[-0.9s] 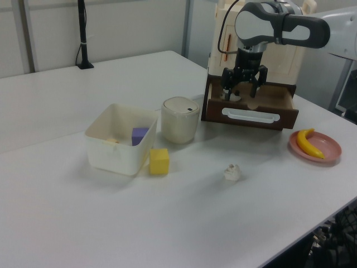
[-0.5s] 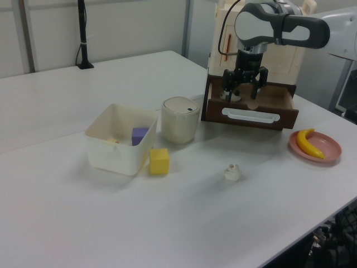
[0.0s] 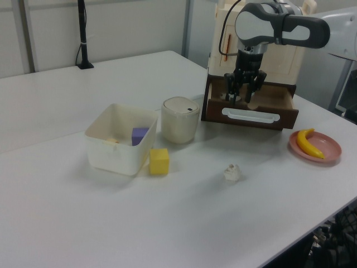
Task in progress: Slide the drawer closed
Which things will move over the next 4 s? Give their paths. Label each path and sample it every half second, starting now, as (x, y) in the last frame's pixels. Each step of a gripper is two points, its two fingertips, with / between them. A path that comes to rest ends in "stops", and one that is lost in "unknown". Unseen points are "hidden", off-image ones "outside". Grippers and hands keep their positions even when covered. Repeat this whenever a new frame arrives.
brown drawer with white handle: (251, 104) (251, 104) (251, 104) (251, 100) (250, 94) stops
gripper: (248, 101)/(232, 103) (242, 110)/(242, 110) (242, 123)/(242, 123) (243, 119)/(243, 119) (254, 104)/(254, 104) (251, 98)/(251, 98) (250, 98)/(249, 98) (247, 99)/(236, 99) (236, 96)/(214, 99)

